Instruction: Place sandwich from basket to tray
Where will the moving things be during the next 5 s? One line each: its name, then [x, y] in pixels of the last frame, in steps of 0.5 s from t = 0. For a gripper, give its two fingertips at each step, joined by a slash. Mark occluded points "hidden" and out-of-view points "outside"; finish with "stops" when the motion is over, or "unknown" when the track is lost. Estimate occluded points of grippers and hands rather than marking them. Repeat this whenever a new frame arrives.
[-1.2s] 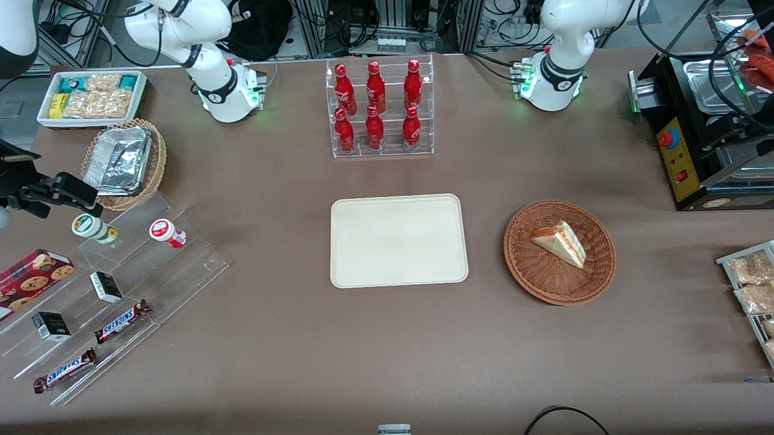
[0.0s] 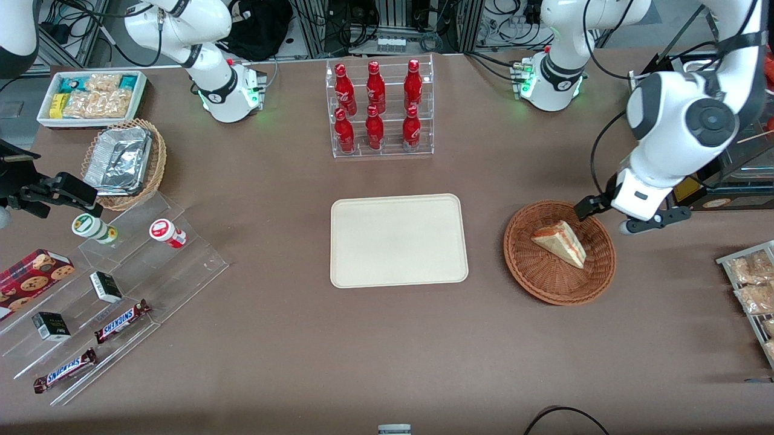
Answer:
triangular sandwich: [560, 243] [560, 243] [559, 242] [544, 231] [528, 220] [512, 209] [437, 218] [400, 232] [395, 238] stops
gripper: [582, 217]/[618, 207] [566, 234]/[588, 213] [553, 240]/[572, 219] [554, 243]/[563, 231] [563, 227]/[570, 220] [505, 191]/[512, 188] [433, 194]/[439, 193] [392, 217]/[397, 216] [394, 223]/[399, 222] [395, 226]/[404, 225] [379, 230]/[411, 228]

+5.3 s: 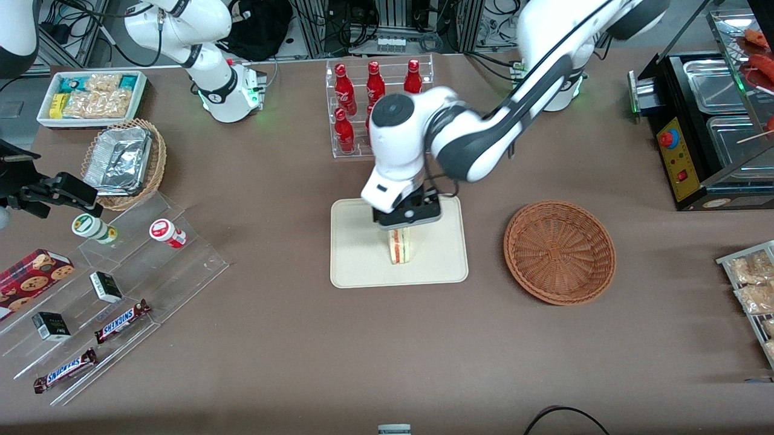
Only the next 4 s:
gripper: [389, 227]/[425, 220] [455, 204]/[495, 186] [514, 178]/[560, 161] [590, 163]/[643, 154] [661, 153]/[718, 151] [666, 132]/[724, 130] [660, 138]/[717, 138] [656, 144]/[711, 145] unknown

